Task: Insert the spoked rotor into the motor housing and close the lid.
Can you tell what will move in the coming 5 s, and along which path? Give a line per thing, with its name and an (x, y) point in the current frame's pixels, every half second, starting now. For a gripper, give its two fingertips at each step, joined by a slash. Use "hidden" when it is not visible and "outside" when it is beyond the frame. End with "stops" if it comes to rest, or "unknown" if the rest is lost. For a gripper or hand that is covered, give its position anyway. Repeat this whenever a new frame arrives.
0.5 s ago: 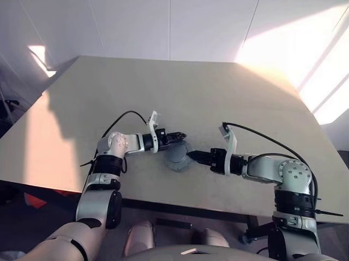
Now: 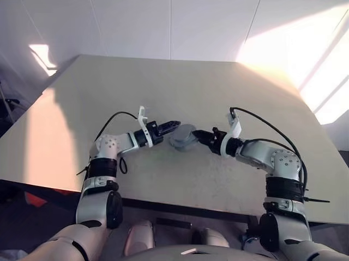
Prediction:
round gray motor housing: (184, 138) (183, 121) (182, 105) (181, 91) (178, 94) (176, 97) (171, 106) (119, 110) (103, 113) (107, 112) hidden
left gripper: (181, 122)/(176, 130) (176, 114)/(175, 124) (172, 106)/(174, 119) (170, 98)/(175, 112) (174, 92)/(175, 107) (177, 88)/(176, 102) (172, 98)/(171, 109) (117, 102)/(119, 112) (90, 97)/(93, 105) (99, 79)/(102, 79) (142, 94)/(156, 96)
right gripper: (192, 132)/(195, 139) (192, 117)/(194, 124) (192, 101)/(193, 110) (190, 86)/(191, 96) (187, 90)/(189, 99) (185, 94)/(188, 102) (198, 82)/(200, 86) (203, 87)/(204, 91) (201, 92)/(202, 95) (208, 86)/(210, 90) (233, 96)/(221, 100)

